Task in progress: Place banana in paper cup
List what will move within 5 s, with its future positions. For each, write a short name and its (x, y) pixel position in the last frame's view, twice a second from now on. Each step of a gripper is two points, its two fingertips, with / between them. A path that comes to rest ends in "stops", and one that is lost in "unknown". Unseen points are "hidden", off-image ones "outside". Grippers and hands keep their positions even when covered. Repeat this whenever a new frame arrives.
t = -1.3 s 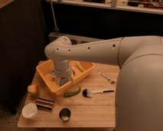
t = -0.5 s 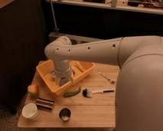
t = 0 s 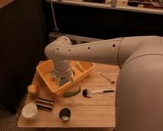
robot's right gripper: (56, 84)/(73, 83) (56, 84)/(73, 83) (60, 80)/(75, 76) (70, 68)/(83, 63) (75, 65)/(86, 59) (70, 63)/(81, 56) (69, 65)/(78, 58) (69, 67)/(76, 59) (68, 68)/(76, 60) (69, 68)/(76, 60) (70, 69)/(77, 61)

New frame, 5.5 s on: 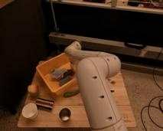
yellow banana: hidden hidden hidden (76, 60) (65, 65) (52, 72) (41, 77) (37, 78) (32, 84) (25, 94) (19, 104)
robot's right gripper: (71, 70)/(77, 61) (73, 68)/(75, 65) (72, 63)/(73, 62) (70, 54)/(70, 54) (61, 58)/(62, 58) (44, 66)/(44, 66) (30, 72)/(30, 72) (29, 72)/(30, 72) (16, 79)/(17, 78) (5, 90)/(6, 89) (6, 98)/(7, 97)

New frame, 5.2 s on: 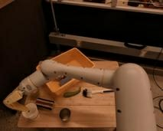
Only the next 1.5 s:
yellow banana: (18, 107) (22, 109) (24, 110) (25, 110)
robot's right gripper: (5, 102)/(6, 101) (10, 105)/(10, 105) (10, 108)/(10, 104) (12, 112)/(13, 101)

